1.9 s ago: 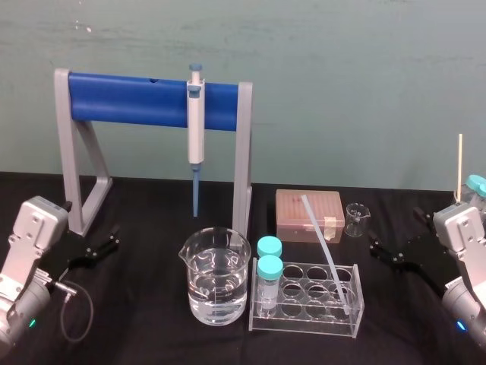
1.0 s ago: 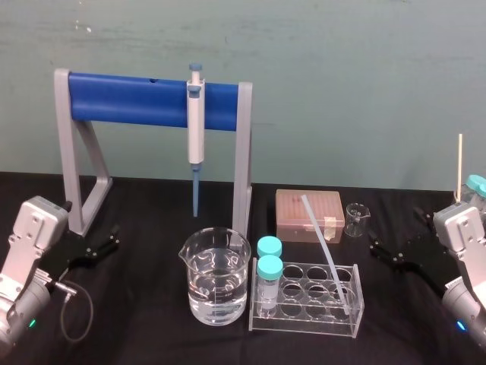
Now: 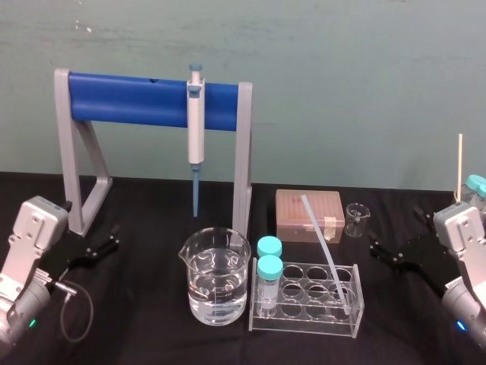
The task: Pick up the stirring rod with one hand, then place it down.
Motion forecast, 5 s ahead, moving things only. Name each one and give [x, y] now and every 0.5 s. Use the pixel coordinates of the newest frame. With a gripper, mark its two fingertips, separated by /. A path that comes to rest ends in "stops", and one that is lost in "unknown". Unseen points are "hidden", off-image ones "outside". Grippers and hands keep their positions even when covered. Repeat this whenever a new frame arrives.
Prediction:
robot's right gripper: [371, 230]/[412, 209] [373, 226]/[416, 205] [364, 202]/[410, 178] [310, 201]/[352, 169] [297, 205]/[334, 177] [288, 212]/[322, 186] [285, 218]/[317, 192] [285, 223]/[317, 197] [285, 223]/[317, 197] [289, 219]/[312, 200] [297, 213]/[306, 206]

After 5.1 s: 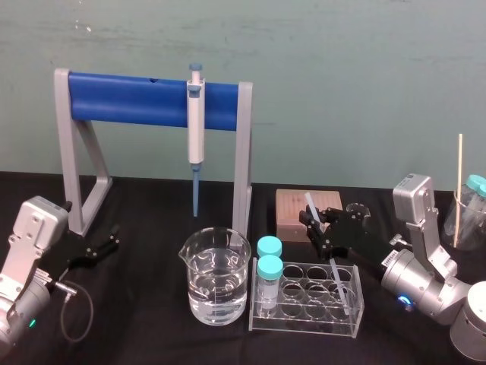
translucent white stirring rod: [329, 254] [330, 253] [331, 245] [335, 221] [351, 201] [366, 196] [368, 202] stops
robot's right gripper: [300, 212]/[305, 208] [302, 212]/[305, 210] [305, 202]/[308, 199] [313, 176]/[317, 174] [335, 155]/[338, 153] [352, 150]/[356, 148] [354, 159]/[358, 157] stops

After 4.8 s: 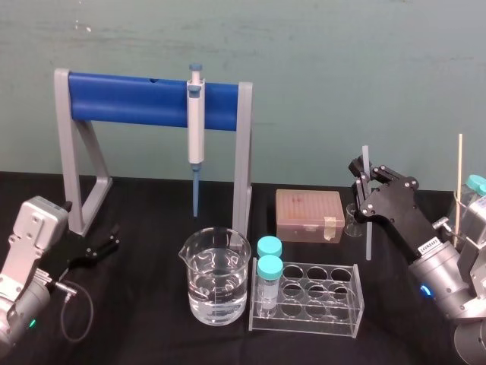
translucent white stirring rod: [368, 203] [368, 203] [368, 203] [368, 203] [368, 203] [366, 203] [361, 204] [355, 206] [348, 210] [341, 217] [333, 224]
robot's right gripper: [354, 159]/[357, 157] [354, 159]/[357, 157] [354, 159]/[357, 157] [354, 159]/[357, 157] [354, 159]/[357, 157] [354, 159]/[357, 157] [353, 160]/[356, 158] [344, 160]/[347, 158] [326, 167]/[330, 165] [316, 174]/[319, 171] [313, 182]/[317, 180]

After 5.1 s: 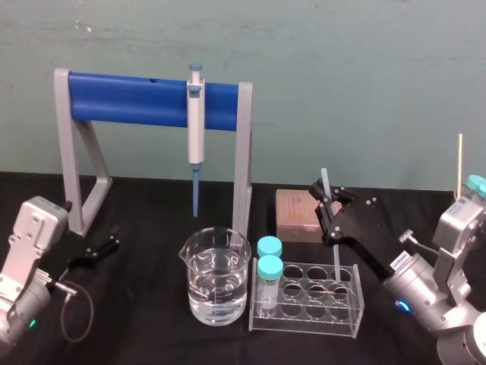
translucent white stirring rod: [332, 225] [330, 233] [330, 238] [331, 239] [331, 241] [325, 244] [326, 252] stops
robot's right gripper: [313, 183]/[316, 181] [311, 191]/[314, 189] [309, 199]/[312, 197] [311, 199]/[314, 197] [310, 199]/[315, 196] [300, 202]/[319, 189] [293, 208]/[327, 184] [293, 208]/[327, 184] [303, 187]/[342, 163] [352, 175]/[395, 160] [356, 207]/[397, 195]

